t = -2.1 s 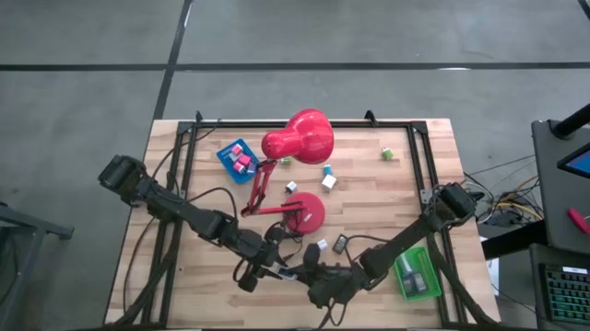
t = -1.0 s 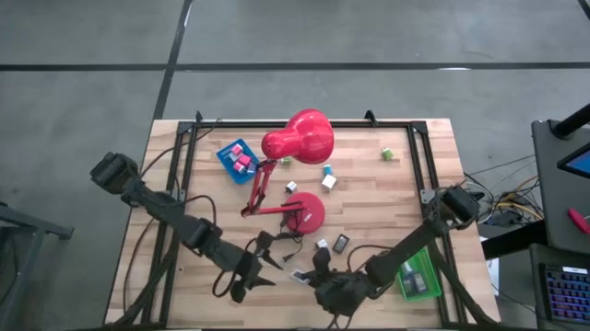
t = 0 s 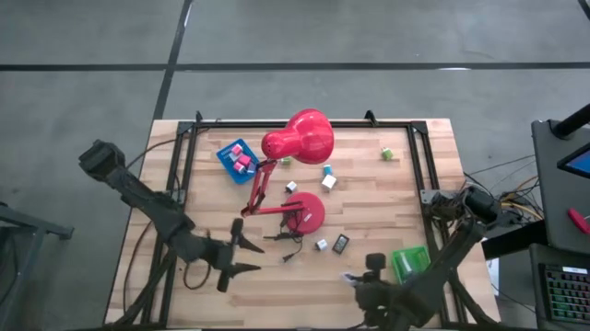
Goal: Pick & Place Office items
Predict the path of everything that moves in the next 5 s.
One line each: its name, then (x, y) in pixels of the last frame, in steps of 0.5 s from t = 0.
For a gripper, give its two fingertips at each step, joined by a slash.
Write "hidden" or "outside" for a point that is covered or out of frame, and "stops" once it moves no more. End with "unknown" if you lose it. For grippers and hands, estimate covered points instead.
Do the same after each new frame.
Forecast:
white-edged ink pad: (352, 279) (371, 280) (391, 281) (401, 283) (404, 286) (408, 289) (408, 290) (408, 291) hidden hidden (408, 291)
robot's left gripper: (265, 253)/(261, 268) (249, 239)/(246, 255) stops
robot's right gripper: (351, 281)/(351, 278) (367, 278)/(368, 274) (379, 272)/(380, 269) (407, 274)/(408, 270) (420, 276)/(422, 273) (414, 285)/(416, 282) (413, 289)/(418, 280) (409, 295)/(415, 283) (372, 287)/(377, 273) (337, 274)/(339, 255) (328, 261)/(327, 242)

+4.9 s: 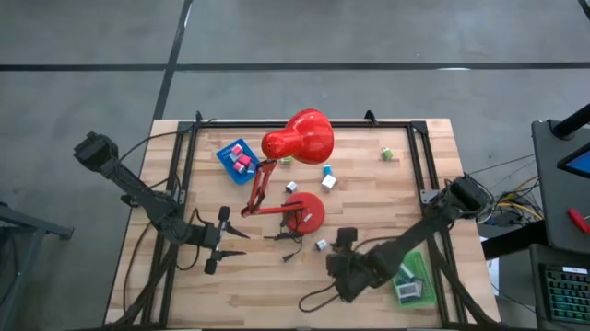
small black and white stamp: (321, 245) (321, 245) hidden hidden hidden hidden hidden (289, 266) (281, 266) (280, 261) (281, 261)
robot's left gripper: (250, 239)/(246, 253) (250, 238)/(247, 253) (250, 238)/(246, 252) (250, 237)/(247, 252) (250, 237)/(247, 251) (250, 237)/(247, 251) (249, 240)/(246, 254) (248, 253)/(243, 268) (266, 269)/(263, 285) (276, 259)/(277, 275) (274, 253)/(276, 269)
robot's right gripper: (331, 263)/(331, 244) (326, 258)/(323, 240) (325, 256)/(321, 240) (323, 254)/(320, 241) (323, 252)/(320, 241) (322, 250)/(321, 243) (316, 257)/(314, 250) (292, 269)/(290, 261) (281, 267)/(279, 259) stops

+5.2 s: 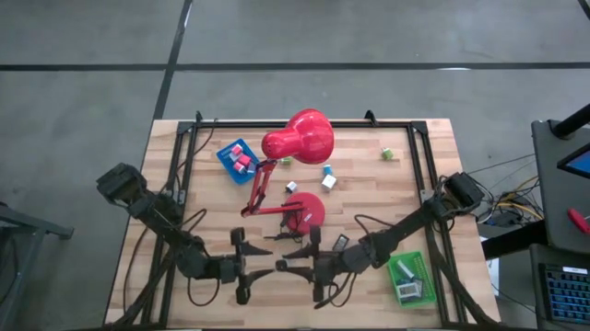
small black and white stamp: (282, 265) (282, 263) (282, 261) (281, 262) (282, 264) (283, 265) (283, 265) (284, 264) (280, 263) (264, 253) (246, 227)
robot's left gripper: (273, 253)/(275, 270) (278, 255)/(279, 272) (283, 254)/(283, 270) (286, 252)/(286, 269) (291, 258)/(290, 269) (291, 259)/(290, 270) (291, 260)/(290, 270) (291, 263)/(290, 273) (290, 261)/(290, 271) (267, 254)/(267, 264) (249, 222)/(251, 231)
robot's right gripper: (283, 267)/(283, 258) (282, 264)/(282, 255) (282, 264)/(282, 255) (282, 264)/(282, 255) (282, 264)/(282, 256) (282, 264)/(282, 256) (282, 264)/(282, 256) (282, 270)/(281, 248) (286, 276)/(284, 252) (296, 280)/(294, 260) (301, 286)/(299, 266)

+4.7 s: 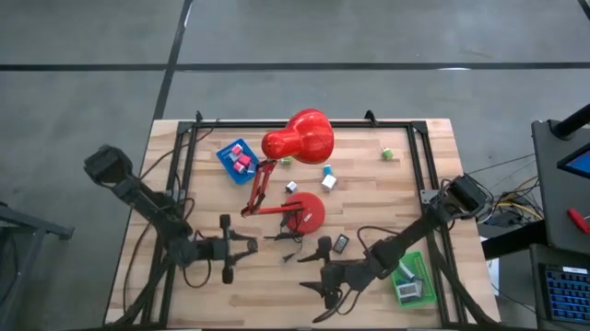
small black and white stamp: (253, 246) (245, 209) (242, 189) (241, 177) (240, 165) (240, 165) (241, 165) (244, 166) stops
robot's left gripper: (258, 241)/(258, 250) (246, 203)/(249, 211) (243, 174)/(249, 179) (242, 158)/(247, 163) (239, 157)/(245, 161) (239, 157)/(245, 161) (237, 157)/(245, 162) (236, 147)/(245, 153) (230, 144)/(239, 149) (239, 159)/(246, 167) (248, 179)/(251, 190)
robot's right gripper: (299, 283)/(297, 262) (302, 286)/(300, 266) (305, 290)/(303, 271) (306, 292)/(304, 273) (307, 293)/(304, 274) (306, 293)/(304, 274) (306, 293)/(304, 274) (306, 293)/(304, 274) (308, 292)/(306, 273) (320, 287)/(317, 270) (343, 273)/(337, 258)

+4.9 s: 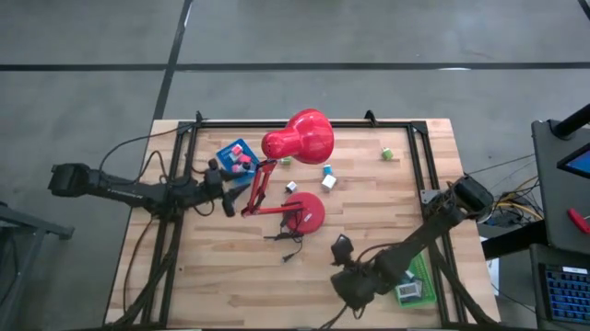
black ink pad: (340, 244) hidden hidden hidden hidden hidden hidden hidden hidden (324, 273) hidden
robot's left gripper: (246, 174)/(251, 184) (250, 187)/(251, 200) (250, 188)/(251, 200) (250, 186)/(251, 199) (249, 186)/(251, 198) (249, 186)/(251, 198) (250, 187)/(251, 199) (247, 211)/(246, 223) (236, 242)/(230, 254) (237, 237)/(232, 250) (237, 236)/(232, 250)
robot's right gripper: (338, 279)/(332, 264) (348, 259)/(341, 246) (346, 250)/(339, 237) (346, 248)/(338, 236) (345, 250)/(337, 239) (342, 249)/(338, 243) (344, 254)/(339, 247) (343, 257)/(338, 250) (329, 270)/(325, 263) (339, 282)/(336, 274) (376, 283)/(375, 274)

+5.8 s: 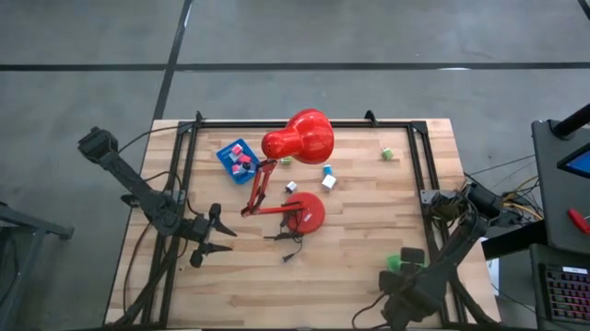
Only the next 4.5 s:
robot's right gripper: (410, 285)/(410, 276) (414, 286)/(415, 277) (415, 286)/(416, 276) (416, 287)/(418, 270) (386, 264)/(389, 251) (364, 223)/(370, 208) (359, 201)/(366, 186) (373, 171)/(383, 160) (375, 164)/(385, 154) (380, 158)/(390, 148)

